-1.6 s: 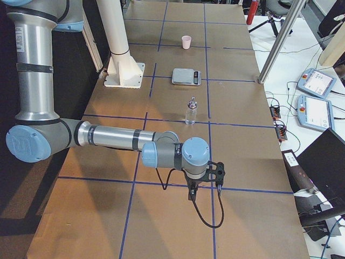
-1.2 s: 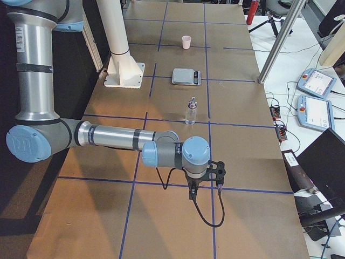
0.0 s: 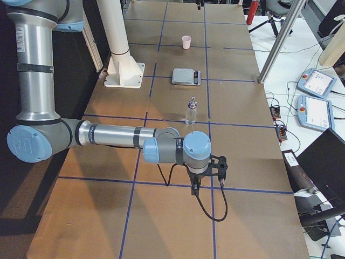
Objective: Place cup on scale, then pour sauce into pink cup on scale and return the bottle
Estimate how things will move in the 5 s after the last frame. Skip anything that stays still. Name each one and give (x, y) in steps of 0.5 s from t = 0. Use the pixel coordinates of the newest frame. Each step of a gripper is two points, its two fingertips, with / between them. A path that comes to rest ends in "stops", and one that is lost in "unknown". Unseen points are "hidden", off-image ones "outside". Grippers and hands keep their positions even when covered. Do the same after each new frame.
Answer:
pink cup: (187, 42) (187, 42) (187, 42) (187, 42) (187, 42) (187, 42) (187, 42) (187, 41) (188, 49) (189, 57) (189, 63)
robot's left gripper: (202, 9)/(199, 12) (201, 17)/(200, 19) (196, 26)/(197, 29) (189, 32)/(189, 37) (186, 34)/(186, 39) (186, 36)/(186, 41) (186, 39)/(186, 41) (187, 38)/(187, 38) (193, 34)/(193, 34) (188, 51)/(188, 51) (186, 66)/(186, 66)
robot's right gripper: (198, 170)/(196, 190) (199, 167)/(197, 187) (199, 166)/(198, 187) (198, 165)/(197, 185) (197, 164)/(196, 184) (197, 163)/(196, 184) (197, 163)/(196, 183) (198, 162)/(197, 182) (198, 162)/(197, 182) (198, 160)/(198, 180) (198, 158)/(198, 178)

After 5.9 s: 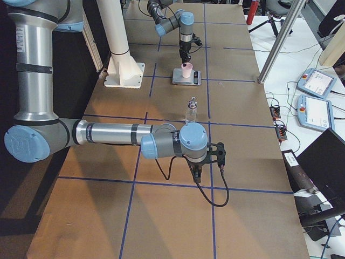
robot's left gripper: (184, 67)/(185, 68) (181, 61)/(185, 65) (184, 50)/(189, 55) (193, 36)/(196, 40) (199, 26)/(202, 31) (200, 21)/(203, 26) (204, 10)/(204, 16) (204, 8)/(205, 14) stops
robot's right gripper: (198, 157)/(198, 177) (199, 153)/(198, 173) (194, 127)/(193, 145) (184, 99)/(182, 114) (179, 92)/(177, 106) (178, 97)/(176, 109) (180, 105)/(180, 117) (182, 107)/(183, 117) (184, 110)/(185, 119) (189, 110)/(190, 120) (191, 110)/(192, 119)

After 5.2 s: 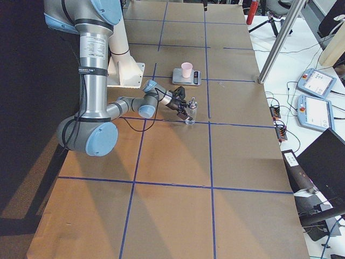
clear glass sauce bottle: (191, 112) (193, 112) (194, 110) (195, 102) (197, 85) (198, 74) (196, 74) (195, 73) (195, 72) stops
robot's left gripper: (205, 7)/(206, 13) (205, 7)/(206, 13) (205, 7)/(206, 13) (205, 7)/(206, 13) (205, 5)/(206, 11) (206, 0)/(204, 7) outside/(202, 2) outside stops
robot's right gripper: (191, 110)/(192, 119) (194, 109)/(195, 119) (196, 109)/(197, 118) (197, 106)/(198, 113) (199, 87)/(201, 93) (200, 74)/(204, 78) (199, 77)/(204, 76) (198, 78)/(203, 74) (196, 75)/(200, 69) (197, 75)/(200, 67) (199, 74)/(201, 65)

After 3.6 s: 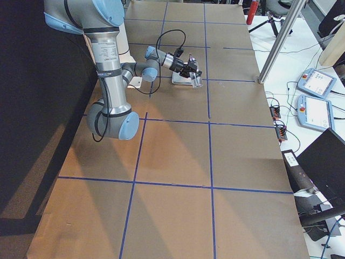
clear glass sauce bottle: (195, 73) (195, 72) (195, 71) (196, 69) (197, 66) (198, 65) (197, 67) (195, 69) (194, 71) (191, 73) (190, 82)
robot's right gripper: (197, 78)/(202, 74) (196, 75)/(200, 69) (197, 75)/(200, 67) (199, 74)/(202, 65) (202, 70)/(204, 60) (202, 71)/(205, 61) (201, 75)/(204, 67) (199, 76)/(202, 70) (196, 75)/(200, 73) (194, 74)/(197, 77) (192, 83)/(194, 89)

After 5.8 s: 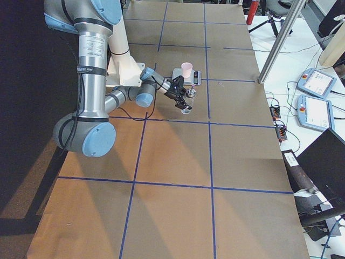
clear glass sauce bottle: (189, 100) (192, 107) (194, 109) (195, 109) (194, 110) (194, 111) stops
robot's right gripper: (192, 101)/(191, 108) (196, 110)/(195, 117) (199, 109)/(197, 116) (199, 110)/(197, 117) (199, 111)/(197, 118) (198, 112)/(197, 119) (198, 112)/(197, 119) (197, 110)/(196, 120) (196, 109)/(194, 120) (192, 110)/(190, 121) (184, 110)/(182, 121)

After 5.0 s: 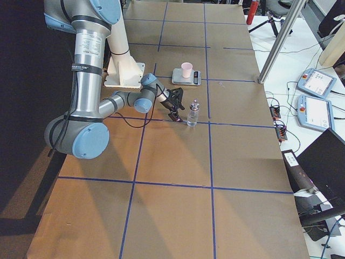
robot's right gripper: (183, 110)/(181, 121) (176, 105)/(172, 116) (176, 102)/(173, 115) (180, 112)/(179, 126) (185, 131)/(190, 147) (186, 148)/(192, 164) (186, 160)/(190, 178) (189, 157)/(191, 175) stops

